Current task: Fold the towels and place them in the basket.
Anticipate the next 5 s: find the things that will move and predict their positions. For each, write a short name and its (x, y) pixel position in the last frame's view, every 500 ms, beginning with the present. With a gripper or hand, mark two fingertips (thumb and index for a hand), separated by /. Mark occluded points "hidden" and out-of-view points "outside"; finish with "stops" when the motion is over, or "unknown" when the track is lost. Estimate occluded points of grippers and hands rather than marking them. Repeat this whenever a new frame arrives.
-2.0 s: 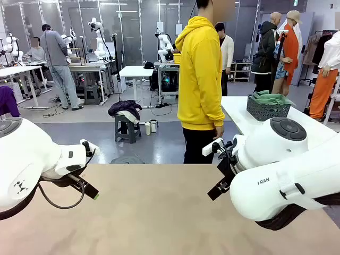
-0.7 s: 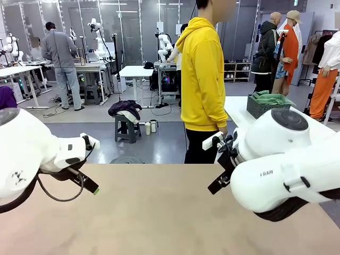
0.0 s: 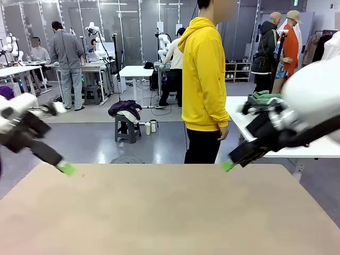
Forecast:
dark perforated basket: (269, 108) (269, 108) (269, 108) (269, 108) (269, 108) (269, 108) (266, 103) (265, 93) (268, 81) (270, 74) (271, 69)
green towel: (271, 99) (271, 99) (271, 99) (271, 99) (271, 99) (271, 99) (269, 94) (265, 89) (261, 87) (257, 94) (254, 103)
hand on the left: (226, 137)/(219, 140) (227, 136)/(220, 139) (226, 134)/(219, 138) (229, 122)/(222, 126) (259, 105)/(257, 111) (278, 102)/(279, 108) (273, 98)/(273, 104) (271, 88)/(272, 93) (274, 78)/(276, 82) (275, 72)/(279, 76) (276, 67)/(280, 71)
hand on the right: outside outside outside outside (256, 85)/(259, 88) (257, 87)/(261, 90) (257, 86)/(261, 88) (255, 78)/(259, 79) (253, 69)/(258, 68) (252, 65)/(256, 62) (251, 63)/(255, 58)
robot's left gripper: (74, 173)/(68, 169) outside outside outside stops
robot's right gripper: (240, 165)/(224, 168) (299, 167)/(301, 156) (335, 174)/outside (335, 176)/outside stops

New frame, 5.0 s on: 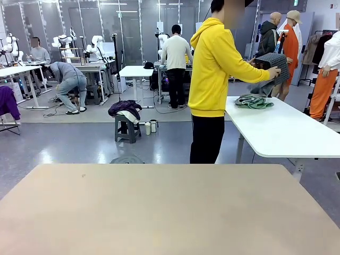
dark perforated basket: (271, 69) (265, 82) (258, 96) (268, 118) (289, 125) (313, 130) stops
light blue towel: (262, 88) hidden hidden (254, 95) (254, 95) (254, 95) (254, 95) (254, 95) (254, 95) (256, 87) (256, 78)
hand on the left: (276, 67)/(280, 71) (269, 78)/(273, 83) (262, 89)/(266, 95) (280, 112)/(284, 118) (307, 117)/(311, 124) (217, 138)/(211, 142) (221, 140)/(215, 144) (225, 142)/(218, 146) (229, 144)/(221, 149) (236, 134)/(230, 139) (253, 105)/(251, 113)
hand on the right: (251, 63)/(255, 58) (250, 72)/(254, 70) (250, 81)/(254, 81) (250, 100)/(253, 102) outside (290, 113)/(284, 117) (277, 109)/(275, 110) (265, 104)/(265, 102) (252, 99)/(256, 94) (258, 77)/(262, 74) (259, 54)/(263, 50)

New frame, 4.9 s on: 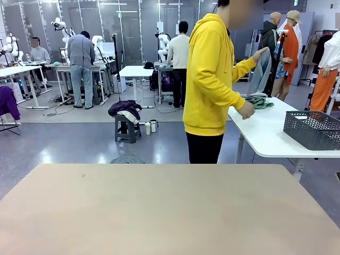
light blue towel: (260, 74) (239, 93) (193, 115) (177, 152) (165, 123) (167, 190) (161, 216) (162, 213) stops
hand on the left: (253, 108)/(251, 116) (251, 92)/(254, 102) (178, 124)/(176, 129) (148, 131)/(149, 136) (129, 101)/(127, 108) (120, 131)/(115, 136) (127, 176)/(126, 181) (140, 161)/(139, 167) (159, 150)/(158, 156) (186, 147)/(183, 152) (207, 144)/(202, 149)
hand on the right: (263, 53)/(267, 48) (244, 59)/(248, 56) (198, 82)/(203, 86) (200, 126)/(205, 128) (199, 102)/(204, 107) (206, 129)/(212, 132) (195, 177)/(197, 183) (209, 162)/(211, 166) (213, 149)/(217, 153) (210, 139)/(213, 142) (213, 124)/(215, 127)
robot's right gripper: (336, 177)/outside (336, 177)/outside (336, 177)/outside (336, 177)/outside (336, 177)/outside (336, 177)/outside (336, 177)/outside (336, 177)/outside (336, 177)/outside outside (310, 171)/(317, 191)

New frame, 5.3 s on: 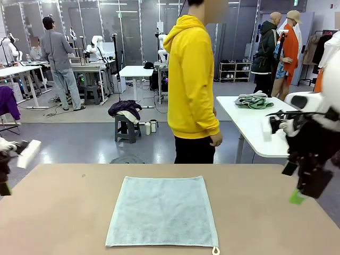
beige towel: (253, 96) (253, 96) (253, 96) (253, 92) (248, 76) (235, 86) (232, 87) (237, 91) (243, 96) (246, 98) (259, 94)
hand on the left: (219, 142)/(212, 146) (231, 146)/(223, 149) (234, 145)/(227, 148) (229, 136)/(223, 139) outside (240, 92)/(238, 97) (236, 89)/(234, 95) (244, 81)/(244, 87) (255, 79)/(256, 85) (263, 92)/(263, 97) (279, 83)/(279, 88)
hand on the right: (214, 114)/(215, 117) outside outside (241, 90)/(245, 89) (243, 65)/(246, 62) (237, 69)/(241, 67) (235, 69)/(239, 66) (239, 70)/(243, 69) (245, 75)/(249, 73) (246, 78)/(251, 76) (256, 75)/(261, 72)
robot's left gripper: outside/(8, 197) (17, 226)/(32, 200) (17, 226)/(33, 200) (64, 233)/(77, 205) (96, 243)/(103, 216) (102, 246)/(108, 220) (103, 251)/(110, 224) outside/(112, 231) outside/(112, 231) outside/(113, 231) (109, 251)/(111, 242)
robot's right gripper: (285, 177)/(291, 202) (263, 185)/(266, 209) (262, 184)/(265, 209) (238, 192)/(247, 221) (224, 202)/(232, 229) (216, 211)/(221, 238) (212, 220)/(215, 247) (213, 221)/(216, 247) (214, 225)/(216, 252) (211, 226)/(214, 253) (213, 235)/(214, 252)

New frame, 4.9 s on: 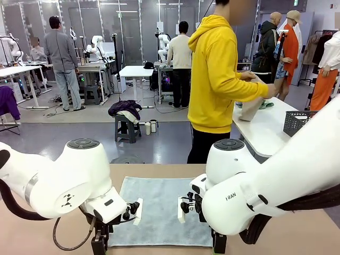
light blue towel: (163, 211) (162, 212) (162, 213) (162, 213) (161, 212) (161, 210) (161, 205) (161, 201) (162, 200) (162, 198) (163, 197)
beige towel: (252, 98) (275, 90) (259, 118) (249, 119) (253, 122) hidden hidden hidden hidden hidden hidden
hand on the left: (274, 88)/(274, 94) (288, 73)/(289, 79) (258, 107)/(255, 114) (258, 109)/(256, 116) (264, 117)/(263, 123) (265, 116)/(264, 121) (262, 108)/(262, 113) (259, 99)/(259, 104) outside outside outside
hand on the right: (251, 79)/(256, 76) (266, 71)/(270, 67) (239, 108)/(242, 109) (235, 110)/(238, 112) (234, 114)/(237, 116) outside outside outside outside outside outside
robot's left gripper: (108, 254)/(112, 238) (109, 250)/(111, 242) (111, 246)/(111, 244) (110, 243)/(111, 241) (109, 237)/(109, 235) (108, 235)/(109, 234) (110, 230)/(110, 229) (118, 202)/(118, 201) (127, 181)/(127, 180) (130, 179)/(130, 178) (131, 179)/(130, 178)
robot's right gripper: (212, 231)/outside (212, 233)/(213, 249) (212, 237)/(213, 240) (213, 237)/(213, 239) (211, 230)/(210, 232) (210, 230)/(210, 232) (209, 226)/(209, 228) (209, 205)/(208, 207) (198, 188)/(197, 189) (199, 182)/(198, 182) (198, 181)/(198, 182)

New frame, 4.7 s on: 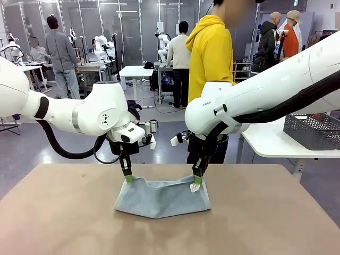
beige towel: hidden (259, 129) (269, 136) (272, 138) stops
gray towel: hidden hidden hidden hidden hidden hidden hidden (251, 80) (249, 76) (247, 86) (246, 96)
hand on the left: outside (278, 126)/(276, 132) (289, 136)/(288, 142) (253, 138)/(249, 142) (240, 139)/(235, 143) (236, 140)/(230, 145) (233, 141)/(226, 146) (236, 135)/(228, 140) outside outside (249, 95)/(248, 101)
hand on the right: outside outside outside outside outside outside outside (248, 69)/(252, 66) (248, 55)/(252, 52) (248, 65)/(251, 61) (245, 80)/(248, 77)
robot's left gripper: (130, 179)/(130, 178) (131, 177)/(131, 177) (129, 179)/(128, 178) (125, 181)/(124, 181) (124, 183)/(124, 182) (124, 182)/(123, 181) (126, 183)/(123, 176) (127, 179)/(123, 171) (128, 181)/(118, 172) (113, 195)/(99, 187) (101, 200)/(86, 192)
robot's right gripper: (199, 182)/(198, 183) (198, 181)/(197, 181) (199, 182)/(198, 182) (201, 183)/(200, 183) (203, 186)/(202, 186) (203, 185)/(202, 185) (207, 180)/(198, 185) (207, 174)/(196, 180) (208, 169)/(191, 174) (217, 182)/(196, 185) (220, 185)/(198, 186)

